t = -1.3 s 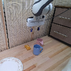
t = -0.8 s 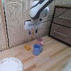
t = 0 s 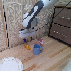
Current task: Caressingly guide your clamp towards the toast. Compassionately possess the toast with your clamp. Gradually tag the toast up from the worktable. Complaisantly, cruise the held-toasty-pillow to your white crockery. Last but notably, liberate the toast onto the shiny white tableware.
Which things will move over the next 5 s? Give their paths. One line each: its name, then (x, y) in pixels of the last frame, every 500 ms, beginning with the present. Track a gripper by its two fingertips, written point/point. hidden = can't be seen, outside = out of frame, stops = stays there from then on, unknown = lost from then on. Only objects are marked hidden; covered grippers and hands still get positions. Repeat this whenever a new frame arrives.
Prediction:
orange-brown toy bread: (28, 47) (28, 47) (28, 47) (27, 47) (25, 42) (24, 37) (21, 35) (16, 40) (11, 45) (9, 53) (10, 60)
gripper: (31, 39)/(25, 41) (31, 44)/(25, 45) (31, 47)/(25, 49) (30, 48)/(26, 49) (28, 46)/(25, 47) (26, 39)/(22, 40) (24, 32)/(19, 33) (20, 33)/(14, 34) (14, 43)/(8, 45) (12, 52)/(6, 55) (13, 59)/(7, 62)

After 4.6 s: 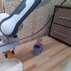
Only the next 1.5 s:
orange-brown toy bread: (9, 55) (11, 61) (10, 65) (9, 67)
gripper: (12, 54)/(6, 56) (13, 61)/(7, 64) (13, 68)/(6, 70) (10, 68)/(3, 70)

